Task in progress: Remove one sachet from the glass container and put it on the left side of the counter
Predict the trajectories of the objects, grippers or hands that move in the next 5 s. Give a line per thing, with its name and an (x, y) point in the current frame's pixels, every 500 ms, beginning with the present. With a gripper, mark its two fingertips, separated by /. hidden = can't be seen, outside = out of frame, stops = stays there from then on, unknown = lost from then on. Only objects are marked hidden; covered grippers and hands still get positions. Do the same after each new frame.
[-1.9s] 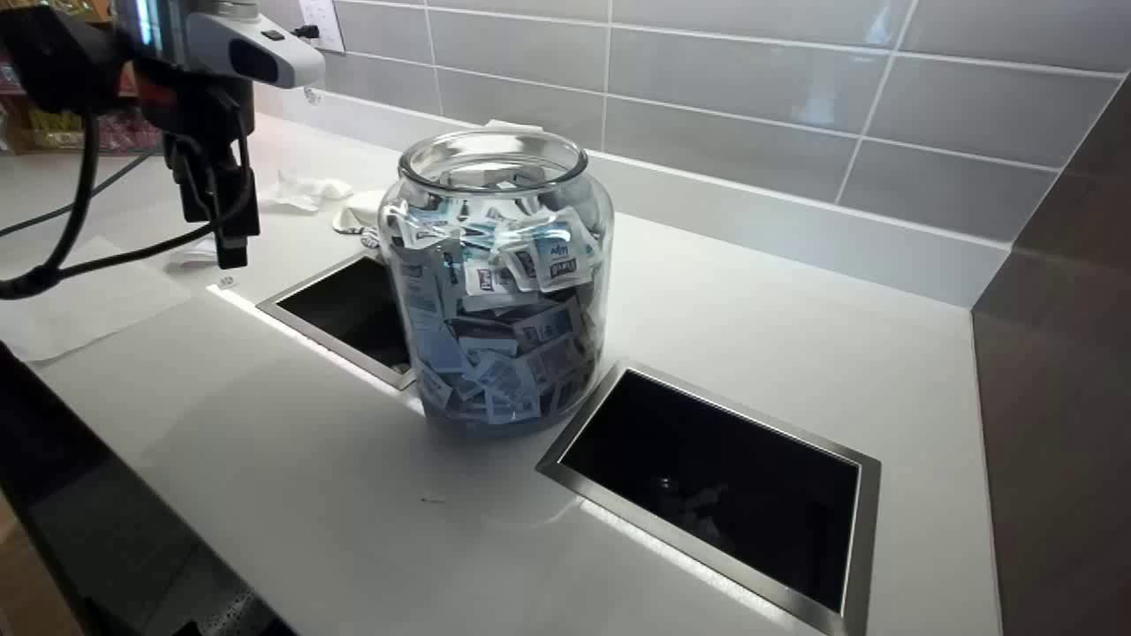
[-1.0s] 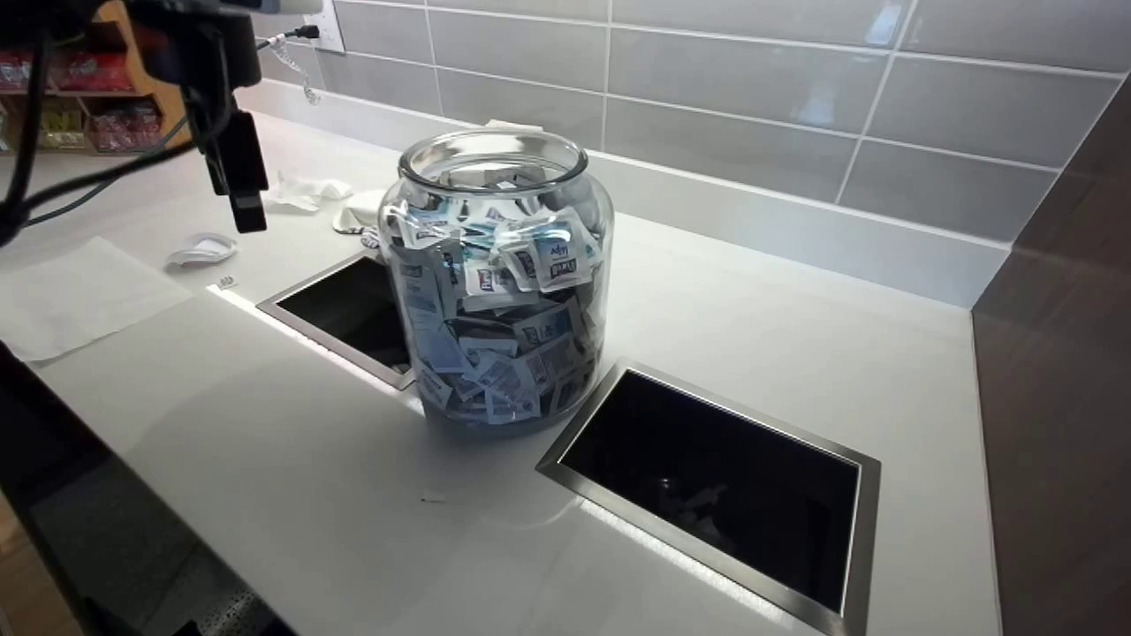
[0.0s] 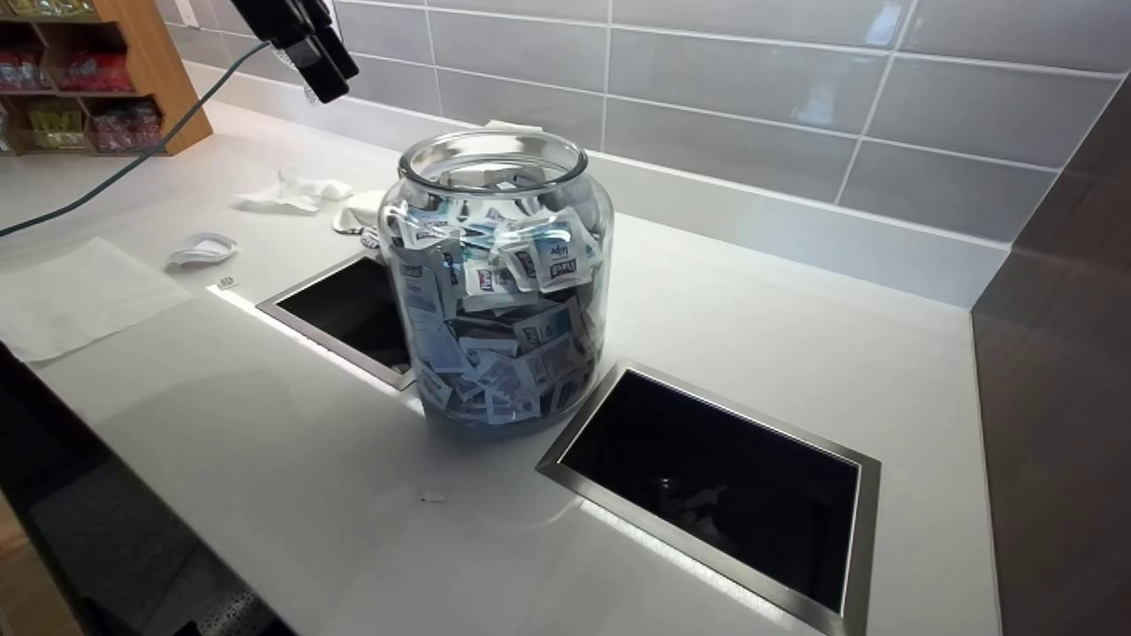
gripper: (339, 96)/(349, 80) (351, 99)/(371, 79) (402, 116)/(419, 93) (463, 143)/(467, 118) (494, 167)/(488, 143) (502, 193)/(491, 169) (508, 215)/(498, 194) (505, 228)/(496, 211) (503, 231)/(496, 218) (505, 236)/(493, 212) (498, 230)/(495, 225)

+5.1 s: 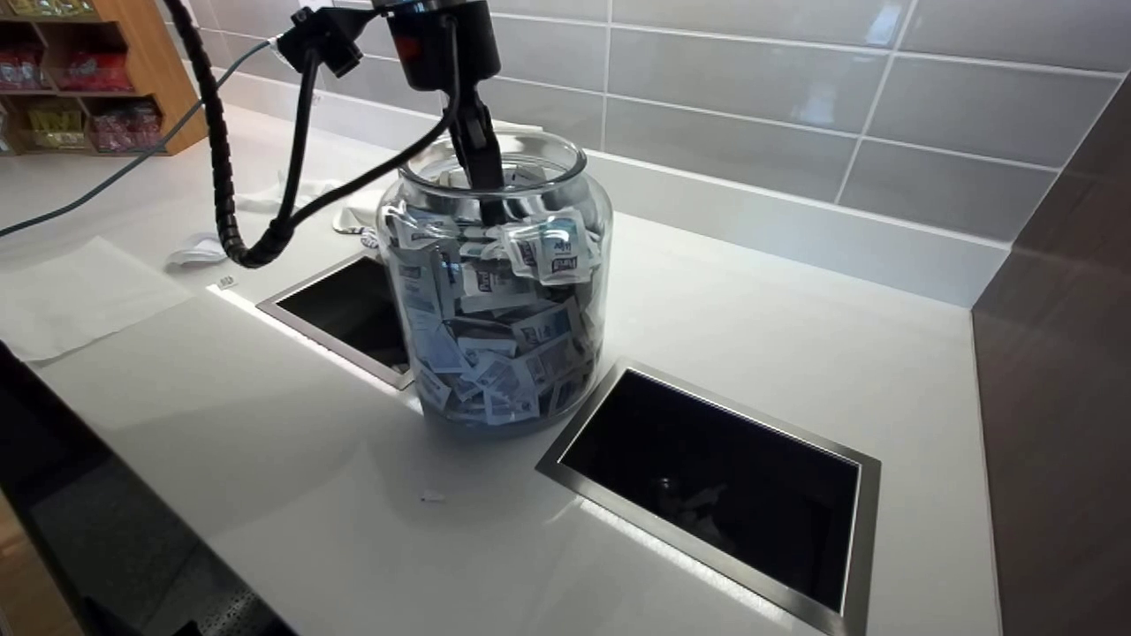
white and blue Purell wipe sachet: (482, 240) (482, 237) (480, 221) (477, 201) (471, 147) (422, 121) (322, 128) (293, 145) (290, 151) (283, 144) (276, 134)
gripper: (497, 227)/(496, 227) (499, 223)/(499, 223) (491, 198)/(491, 198) (489, 178)/(488, 178) (486, 121)/(486, 121) (437, 63)/(437, 63) (327, 88)/(327, 88) (299, 118)/(299, 118) (296, 128)/(295, 128) (299, 125)/(299, 125) (278, 114)/(278, 114)

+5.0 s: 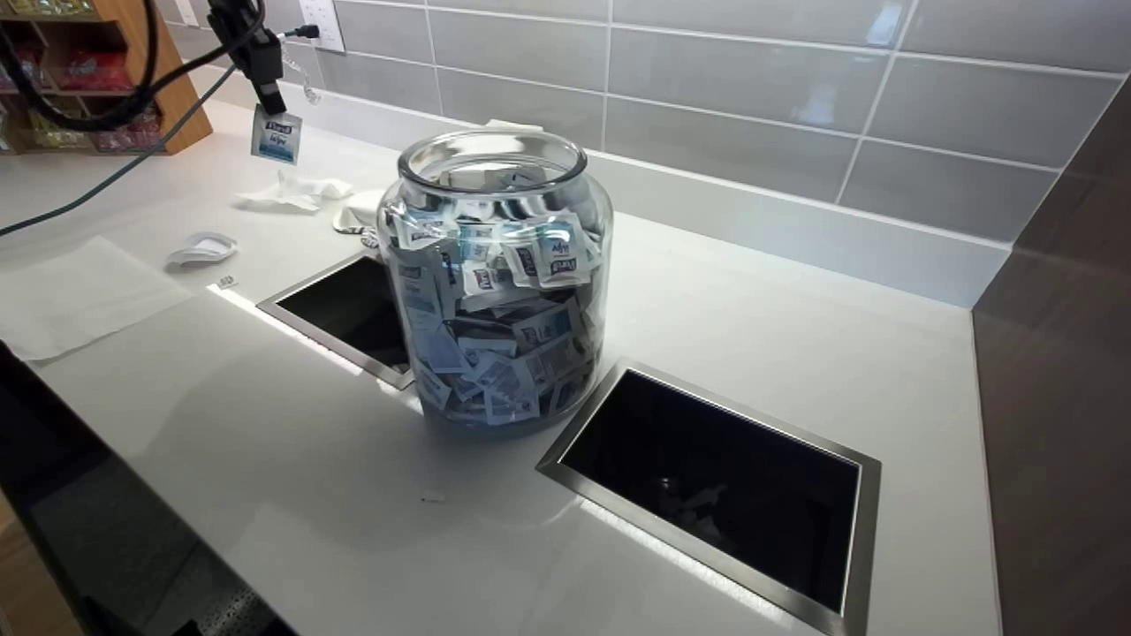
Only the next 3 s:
white and blue Purell wipe sachet: (276, 134) (261, 159) (260, 191) (261, 214) (262, 237) (263, 258) (263, 258)
gripper: (278, 114)/(278, 114) (264, 139)/(264, 139) (262, 173)/(261, 172) (262, 187)/(256, 185) (276, 190)/(241, 175) (282, 180)/(230, 159) (279, 109)/(226, 95)

